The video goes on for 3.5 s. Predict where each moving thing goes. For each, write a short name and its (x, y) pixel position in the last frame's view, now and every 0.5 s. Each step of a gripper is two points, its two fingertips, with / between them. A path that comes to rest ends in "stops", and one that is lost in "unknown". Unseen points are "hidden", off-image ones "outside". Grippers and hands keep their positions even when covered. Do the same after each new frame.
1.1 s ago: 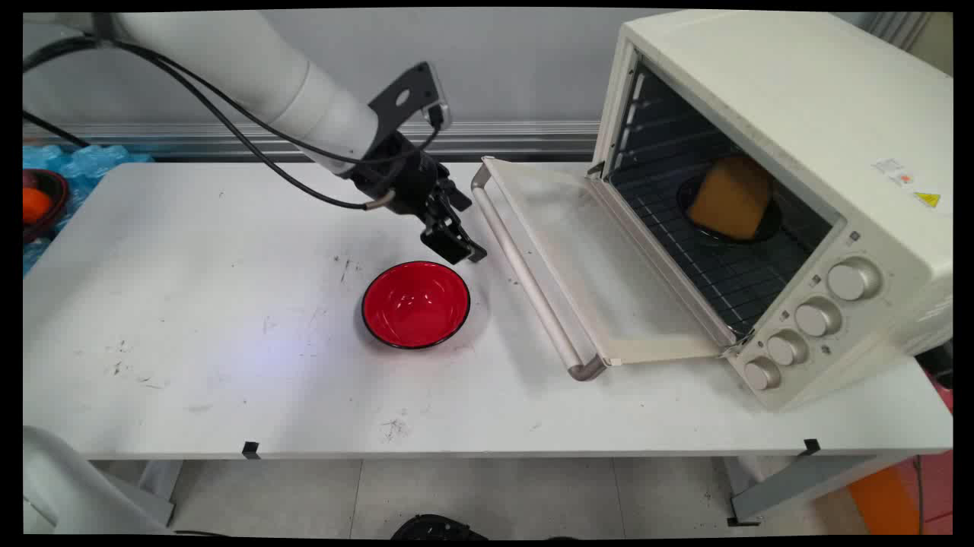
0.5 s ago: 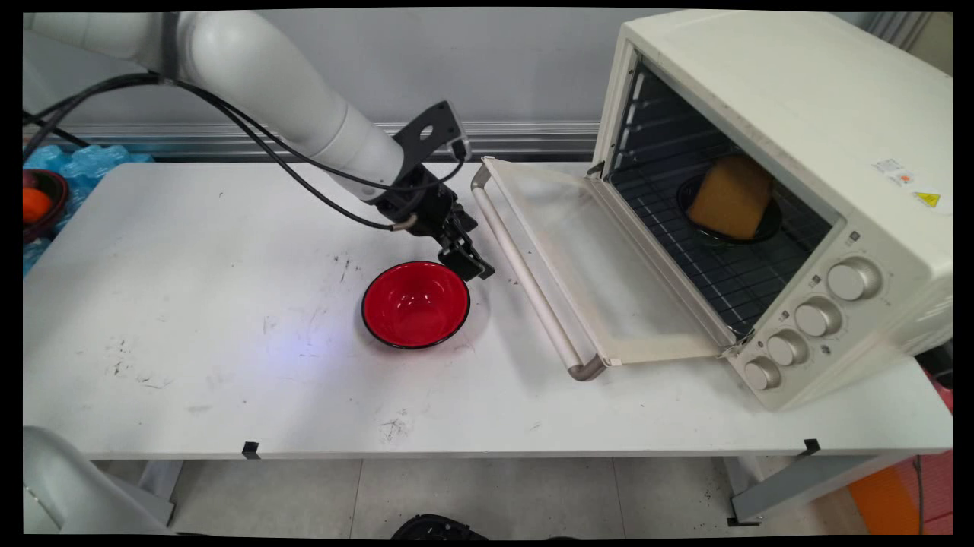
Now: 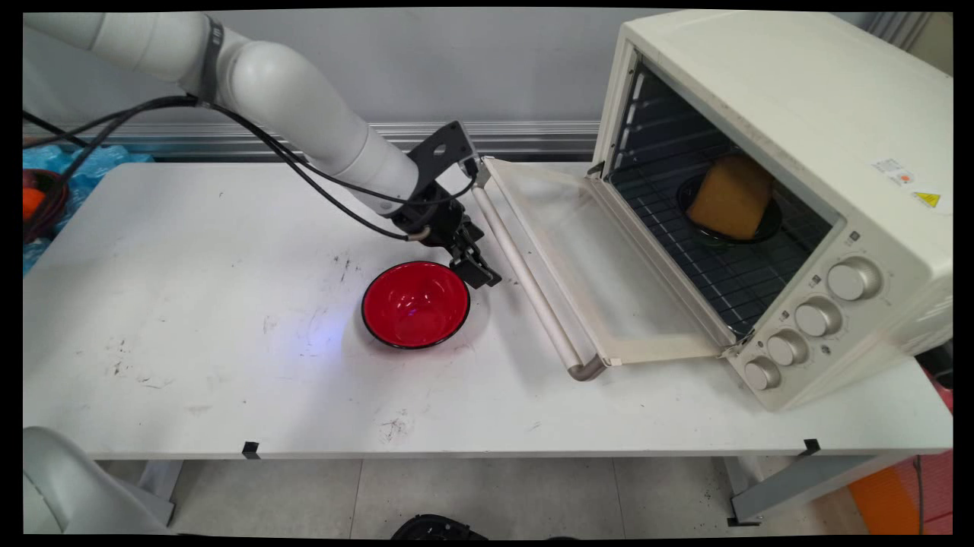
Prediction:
glass oven door with handle: (587, 261) (587, 261) (587, 261) (587, 261) (589, 260) (593, 254) (603, 244) (617, 231)
black robot gripper: (496, 281)/(481, 236) (503, 278)/(488, 241) (509, 275)/(495, 245) (513, 275)/(500, 248) (516, 272)/(504, 246) (523, 262)/(512, 238) (537, 245)/(526, 220) (556, 222)/(544, 198)

